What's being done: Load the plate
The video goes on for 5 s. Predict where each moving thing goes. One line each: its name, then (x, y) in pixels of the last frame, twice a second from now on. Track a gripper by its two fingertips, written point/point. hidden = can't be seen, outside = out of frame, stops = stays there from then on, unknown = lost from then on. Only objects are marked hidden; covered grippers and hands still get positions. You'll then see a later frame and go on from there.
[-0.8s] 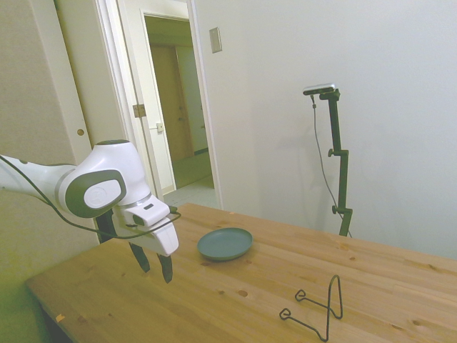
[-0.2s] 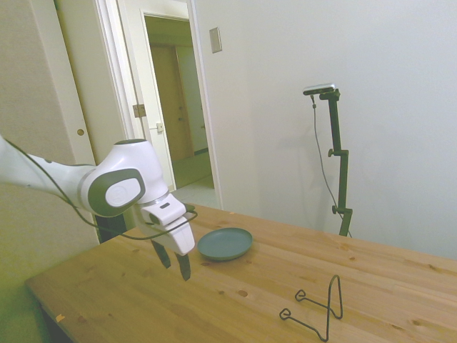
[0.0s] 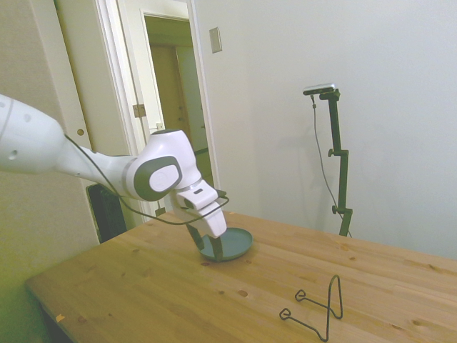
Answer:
teal plate: (225, 244) (225, 244) (225, 244) (225, 244) (225, 244) (225, 244) (225, 244) (222, 244) (216, 244) (211, 244) (212, 232)
gripper: (218, 257)/(202, 247) (254, 253)/(238, 241) (251, 257)/(234, 241) (248, 259)/(233, 243) (244, 259)/(228, 243) (242, 257)/(227, 241) (242, 258)/(227, 242) (239, 257)/(231, 249) (236, 256)/(235, 254) (230, 251)/(230, 251) (222, 223)/(222, 223)

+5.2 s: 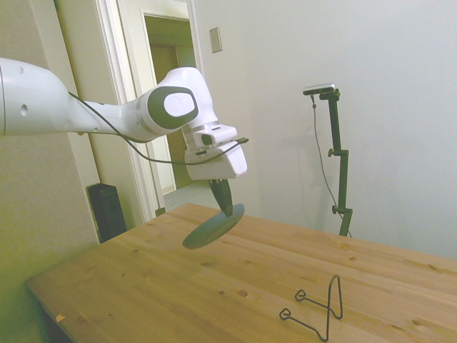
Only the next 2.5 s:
teal plate: (214, 227) (255, 240) (293, 249) (312, 270) (311, 283) (310, 285)
gripper: (228, 213)/(228, 213) (271, 216)/(271, 216) (312, 217)/(312, 217) (333, 237)/(333, 237) (326, 250)/(326, 250) (327, 254)/(327, 254)

